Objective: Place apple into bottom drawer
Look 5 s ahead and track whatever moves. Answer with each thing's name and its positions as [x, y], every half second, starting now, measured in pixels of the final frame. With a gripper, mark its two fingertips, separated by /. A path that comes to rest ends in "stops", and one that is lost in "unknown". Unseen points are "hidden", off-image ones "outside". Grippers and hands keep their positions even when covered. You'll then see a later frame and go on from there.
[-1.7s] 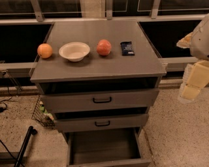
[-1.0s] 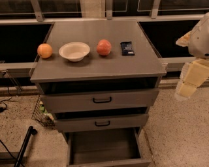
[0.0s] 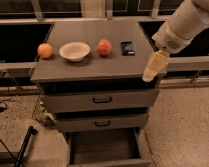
robot gripper: [146, 80]/[152, 38] [130, 70]/[139, 36] [125, 67]/[136, 35] [119, 64]/[130, 34] [110, 62]/[121, 34] [104, 60]/[113, 34] [100, 59]/[110, 34] [98, 59]/[108, 35] [98, 57]/[105, 38] [99, 55]/[103, 41] [100, 55]/[103, 41]

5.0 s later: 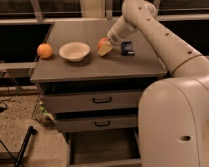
red apple: [105, 46] [108, 43] [116, 44] [124, 48] [126, 52] [127, 56] [131, 64] [135, 75] [134, 86] [132, 96] [130, 102]
robot gripper: [100, 55]/[103, 41] [103, 53]/[107, 38] [112, 55]/[116, 38] [120, 59]/[124, 40] [122, 64]/[125, 44] [124, 68]/[126, 47] [128, 77]/[129, 55] [131, 89]/[133, 65] [131, 100]/[131, 77] [129, 110]/[128, 87] [127, 116]/[125, 93]

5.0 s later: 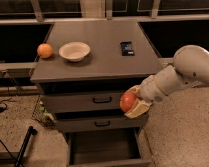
red apple: [130, 102] [127, 109] [124, 115] [122, 119] [121, 120] [119, 129] [116, 137] [113, 143] [111, 145] [110, 148] [109, 151]
robot gripper: [127, 116]/[125, 93] [124, 122]/[122, 100] [121, 127]/[120, 106] [119, 130]/[117, 110] [119, 131]/[117, 112] [117, 140]/[115, 120] [113, 148]/[111, 129] [111, 153]/[109, 136] [110, 155]/[108, 138] [108, 156]/[106, 140] [107, 159]/[106, 144]

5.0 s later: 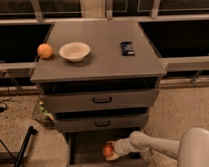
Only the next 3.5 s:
red apple: [109, 151] [109, 150] [110, 149] [110, 147] stops
robot gripper: [107, 159]/[106, 144] [108, 158]/[106, 143] [108, 156]/[107, 141] [109, 154]/[108, 140] stops

